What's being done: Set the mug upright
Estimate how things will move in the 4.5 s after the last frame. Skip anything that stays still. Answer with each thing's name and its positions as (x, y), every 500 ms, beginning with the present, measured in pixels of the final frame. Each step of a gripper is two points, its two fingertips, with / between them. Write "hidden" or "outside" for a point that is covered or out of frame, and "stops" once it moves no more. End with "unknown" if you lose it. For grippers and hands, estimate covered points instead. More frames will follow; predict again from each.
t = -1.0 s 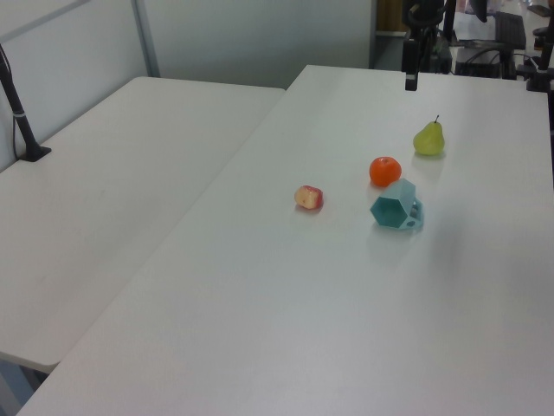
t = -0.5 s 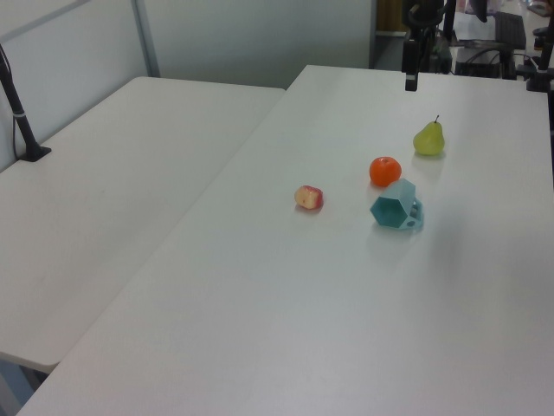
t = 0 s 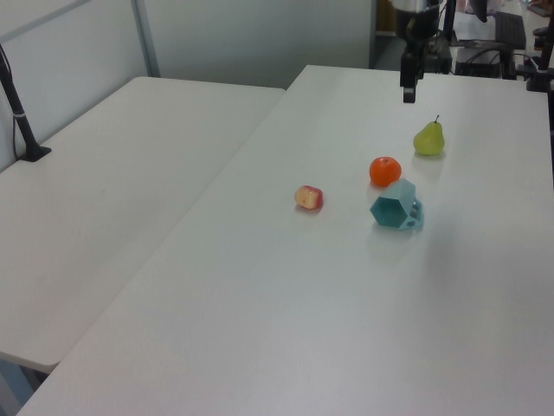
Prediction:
teal hexagonal mug: (396, 206) (396, 206) (396, 206) (396, 206) (400, 203) (407, 174) (392, 187) (385, 206) (383, 218) (383, 221)
gripper: (419, 80)/(411, 101) (405, 119)/(400, 154) (403, 164)/(398, 205) (405, 186)/(397, 220) (411, 181)/(406, 198) (411, 162)/(410, 166) (397, 165)/(396, 169) (381, 199)/(381, 201) (382, 196)/(383, 208) (379, 150)/(377, 173)

